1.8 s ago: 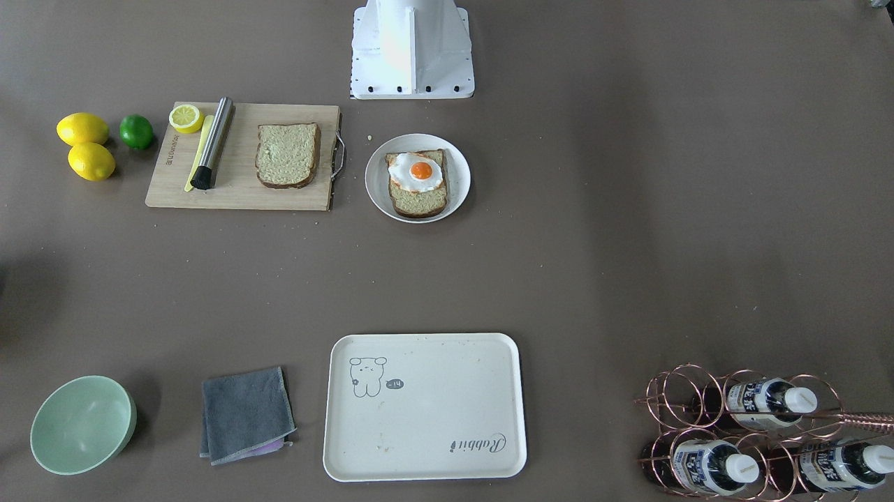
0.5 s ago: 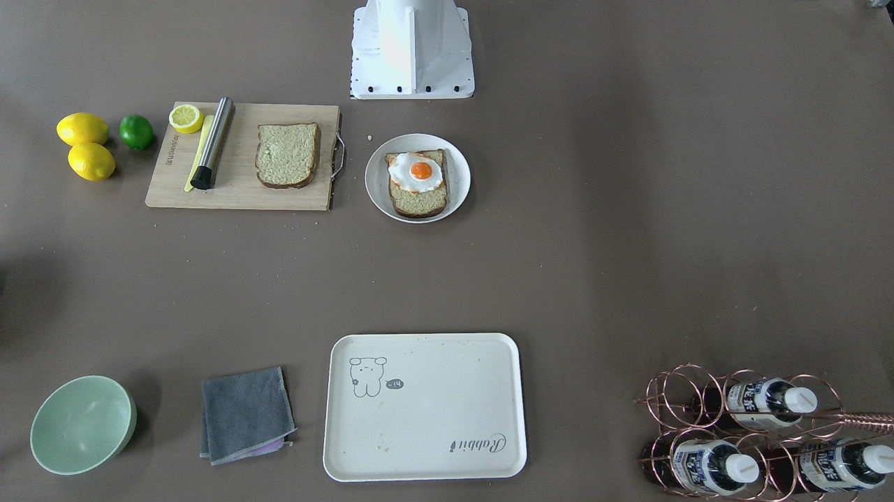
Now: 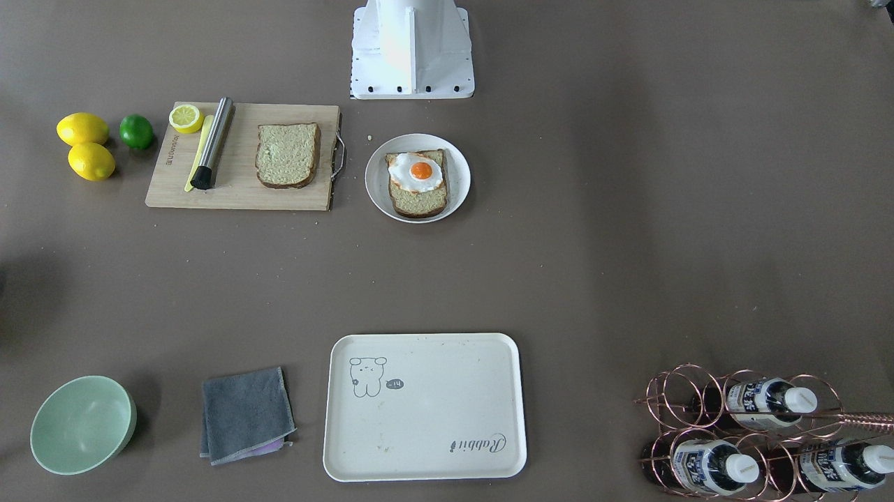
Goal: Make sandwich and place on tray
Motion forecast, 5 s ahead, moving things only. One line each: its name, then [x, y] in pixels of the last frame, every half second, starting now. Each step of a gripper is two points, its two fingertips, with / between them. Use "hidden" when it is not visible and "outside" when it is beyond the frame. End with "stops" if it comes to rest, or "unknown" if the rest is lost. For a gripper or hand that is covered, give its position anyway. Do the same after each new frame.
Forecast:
robot's left gripper: outside outside outside outside outside outside/[887, 88] outside/[874, 88] outside/[865, 93] outside/[867, 105] stops
robot's right gripper: outside outside outside outside outside outside [80, 142]/[28, 154] [191, 148]/[143, 157] [267, 148]/[224, 153] [286, 158]/[252, 161] [279, 161]/[253, 164]

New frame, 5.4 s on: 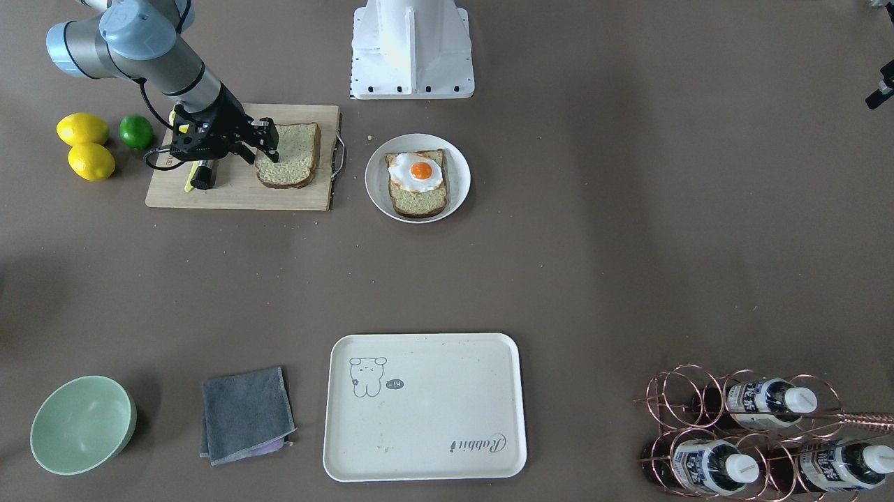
plain bread slice: [288, 155] [311, 153] [335, 152] [361, 153] [390, 161] [420, 169] stops
robot's left gripper: outside/[869, 107] outside/[870, 106] outside/[870, 106] outside/[871, 106] outside/[871, 107] outside/[871, 107] outside/[866, 111] [804, 152]/[766, 141] [669, 167]/[629, 159] [569, 164]/[525, 157] [512, 166]/[472, 160]
robot's right gripper: [276, 163]/[255, 164] [271, 162]/[268, 162] [294, 150]/[292, 150] [350, 158]/[348, 158] [389, 173]/[387, 173] [398, 172]/[395, 173] [404, 171]/[384, 176] [357, 177]/[319, 186] [259, 209]/[218, 217] [140, 227]/[92, 237] [61, 220]/[9, 230]

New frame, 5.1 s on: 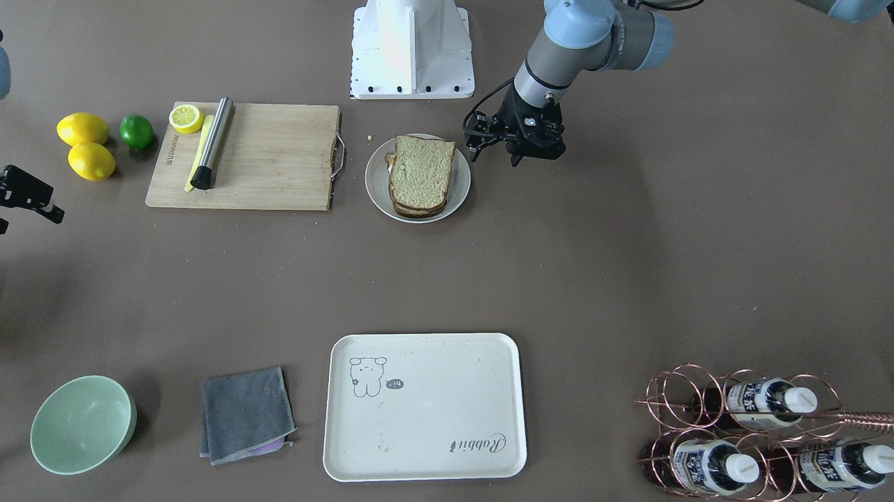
plain bread slice: [422, 172] [422, 172] [422, 172] [422, 172] [420, 203] [418, 249] [419, 301] [420, 355] [421, 399] [423, 403] [426, 407]
round white plate: [418, 179] [418, 179] [418, 179] [418, 179] [417, 210] [416, 256] [418, 308] [419, 360] [421, 403] stops
bread slice with egg: [416, 183] [416, 183] [416, 183] [416, 183] [416, 215] [415, 261] [416, 314] [418, 367] [419, 410] stops
robot's left gripper: [503, 166]/[465, 162] [489, 176]/[460, 173] [481, 180]/[456, 177] [470, 178]/[462, 177] [463, 182]/[462, 182] [471, 244]/[470, 244] [486, 340]/[485, 340] [480, 379]/[478, 379] [487, 384]/[475, 386] [536, 374]/[497, 381] [642, 338]/[599, 337]
robot's right gripper: [54, 218]/[2, 228] [38, 207]/outside [35, 203]/outside [35, 203]/outside [36, 204]/outside [36, 205]/outside [36, 204]/outside [38, 205]/outside [41, 205]/outside [47, 206]/outside [22, 215]/outside

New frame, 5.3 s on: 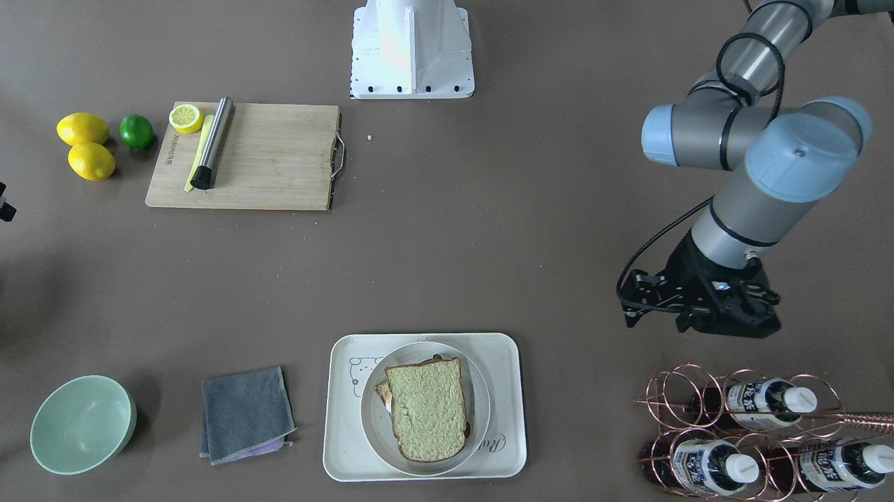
robot's left gripper: [737, 306]/[685, 298] [873, 211]/[820, 194] outside/[882, 153] outside stops

